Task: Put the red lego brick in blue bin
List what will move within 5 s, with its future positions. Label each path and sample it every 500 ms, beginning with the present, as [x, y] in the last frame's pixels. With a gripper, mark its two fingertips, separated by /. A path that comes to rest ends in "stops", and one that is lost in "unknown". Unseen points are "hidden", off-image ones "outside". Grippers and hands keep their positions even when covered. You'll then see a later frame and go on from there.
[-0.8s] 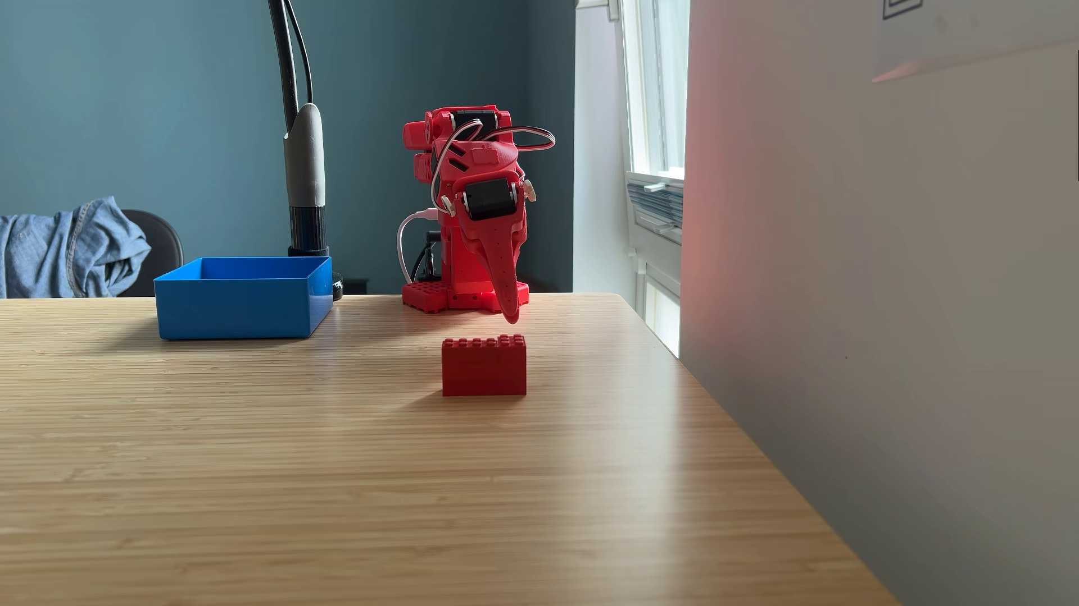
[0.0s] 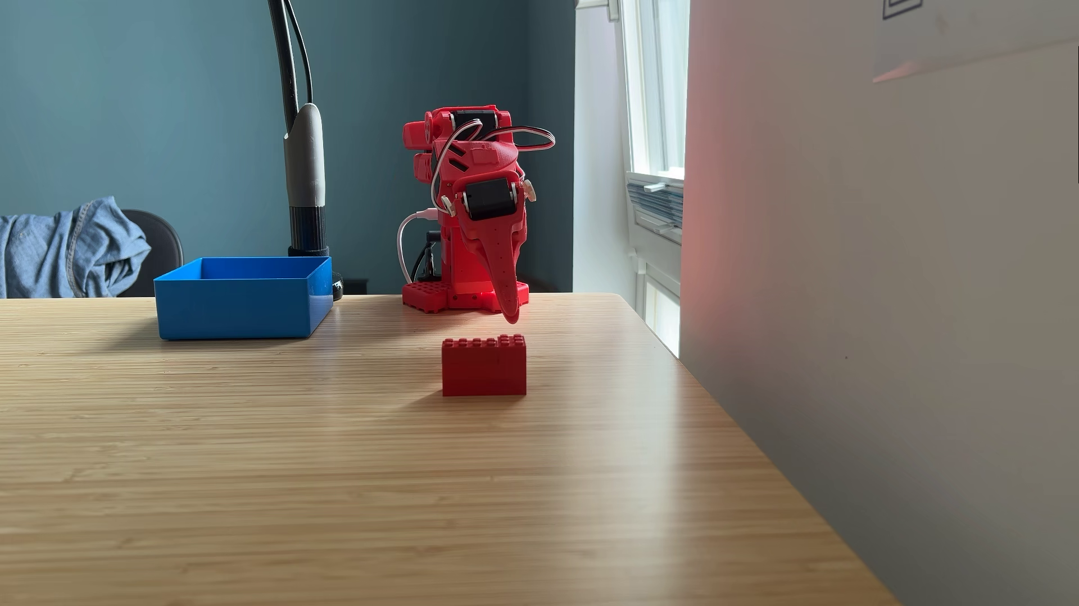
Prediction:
red lego brick: [484, 365] [484, 365] [484, 365] [484, 365] [484, 365] [484, 365] [484, 365] [484, 365] [484, 365] [484, 364] [462, 338]
gripper: [509, 340]/[509, 340] [509, 340]/[509, 340] [509, 340]/[509, 340] [509, 340]/[509, 340] [509, 340]/[509, 340] [512, 279]/[512, 279] [478, 271]/[462, 253] [473, 304]/[442, 297] [474, 355]/[449, 366] [480, 391]/[473, 395] [468, 379]/[461, 384]

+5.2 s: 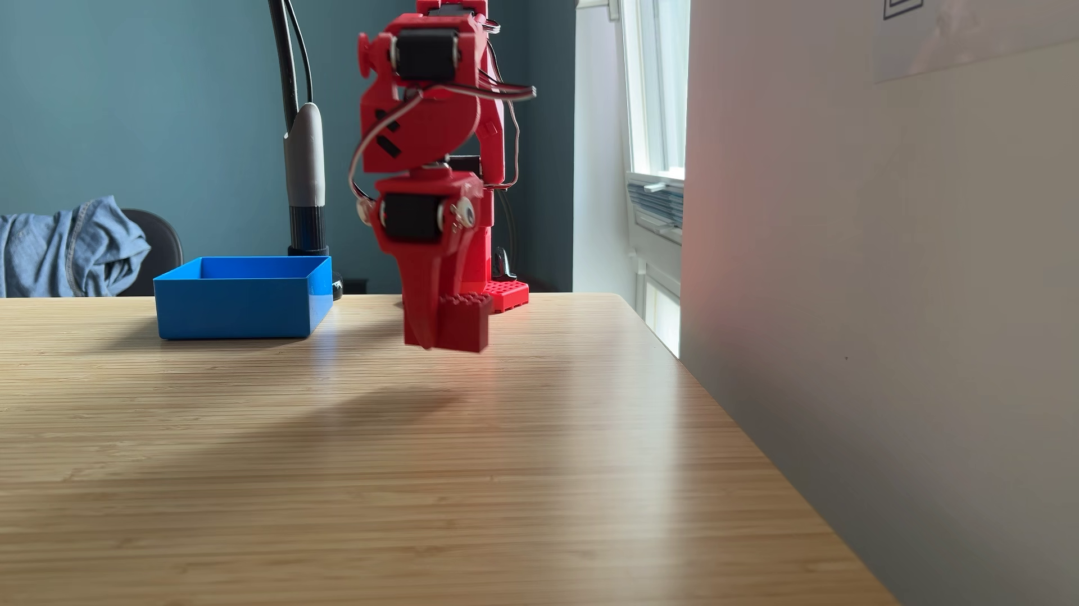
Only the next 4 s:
red lego brick: [447, 322] [361, 224] [289, 208] [265, 234] hidden hidden hidden hidden hidden
gripper: [443, 343]/[434, 348] [356, 253]/[345, 254] [281, 225]/[269, 225] [261, 269]/[249, 270] [275, 317]/[264, 318] [295, 308]/[264, 314] [284, 205]/[282, 205] [390, 222]/[390, 222] [470, 226]/[470, 226]

